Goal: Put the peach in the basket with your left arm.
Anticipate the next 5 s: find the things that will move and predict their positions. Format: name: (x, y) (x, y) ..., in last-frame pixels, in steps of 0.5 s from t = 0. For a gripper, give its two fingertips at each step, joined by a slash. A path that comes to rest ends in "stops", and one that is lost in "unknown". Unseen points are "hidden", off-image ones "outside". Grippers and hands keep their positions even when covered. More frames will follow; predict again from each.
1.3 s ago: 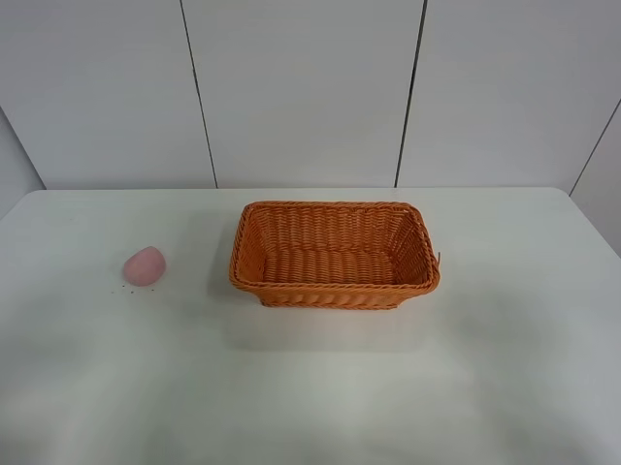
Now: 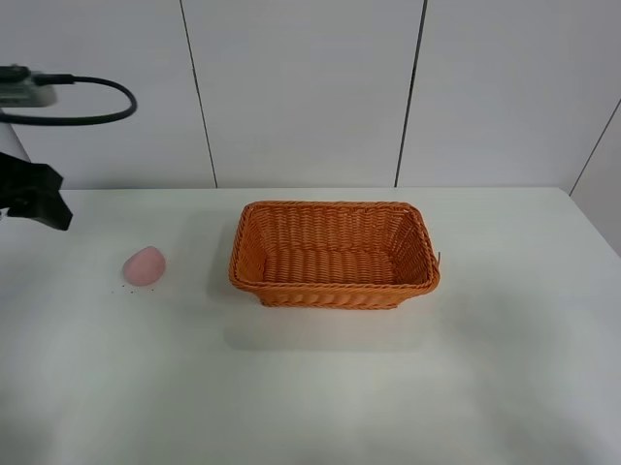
pink peach: (145, 266) (142, 267) (140, 268) (132, 243) (152, 190) (270, 187) (309, 231) (325, 265) stops
black gripper: (5, 232)/(66, 231) (50, 248)/(105, 249) (94, 263)/(144, 268) (114, 243)/(150, 251) (136, 185)/(156, 196) (256, 181)/(272, 193) (289, 218)/(320, 232) (290, 224)/(336, 238) (210, 170)/(258, 175) (116, 182)/(163, 180) (80, 192)/(132, 189)

